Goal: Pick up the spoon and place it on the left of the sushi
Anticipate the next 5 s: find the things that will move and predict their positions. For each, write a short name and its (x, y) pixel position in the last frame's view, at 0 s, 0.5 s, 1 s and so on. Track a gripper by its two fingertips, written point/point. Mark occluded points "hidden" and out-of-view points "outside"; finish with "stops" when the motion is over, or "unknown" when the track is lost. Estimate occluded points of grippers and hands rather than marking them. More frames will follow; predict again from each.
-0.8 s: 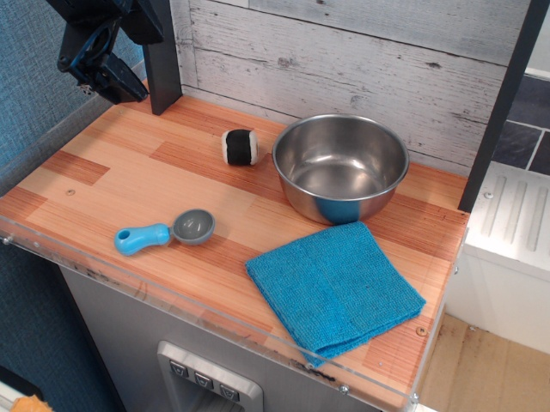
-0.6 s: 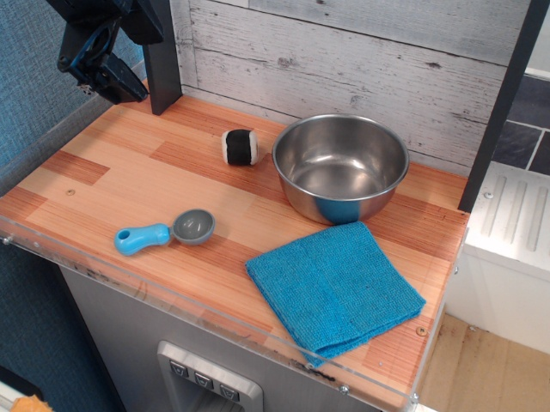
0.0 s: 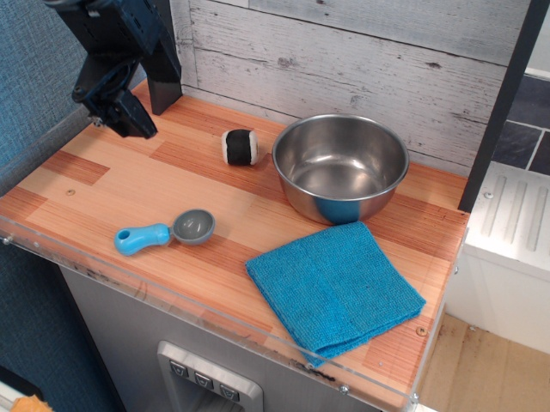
spoon with blue handle and gray scoop: (165, 233) (165, 233) (165, 233) (165, 233) (163, 236) (162, 239) (170, 221) (182, 169) (189, 116) (177, 95) (179, 108)
black robot gripper: (144, 136)/(170, 80) (144, 190)/(169, 134) (152, 221)/(170, 168) (166, 252)/(177, 206) (171, 257)/(178, 225) (172, 257)/(177, 236) (178, 239)/(182, 219) (189, 188)/(192, 169) (197, 135)/(199, 118) (187, 112)/(189, 96) (188, 124)/(191, 108)

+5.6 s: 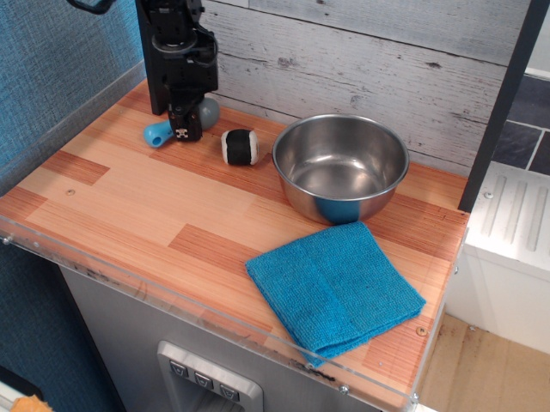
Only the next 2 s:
spoon with blue handle and gray scoop: (181, 123) (185, 130) (189, 138) stops
black robot gripper: (190, 139)/(193, 123) (191, 145)/(196, 121) (192, 151)/(198, 120) (194, 134)/(200, 98) (190, 109)/(198, 69)

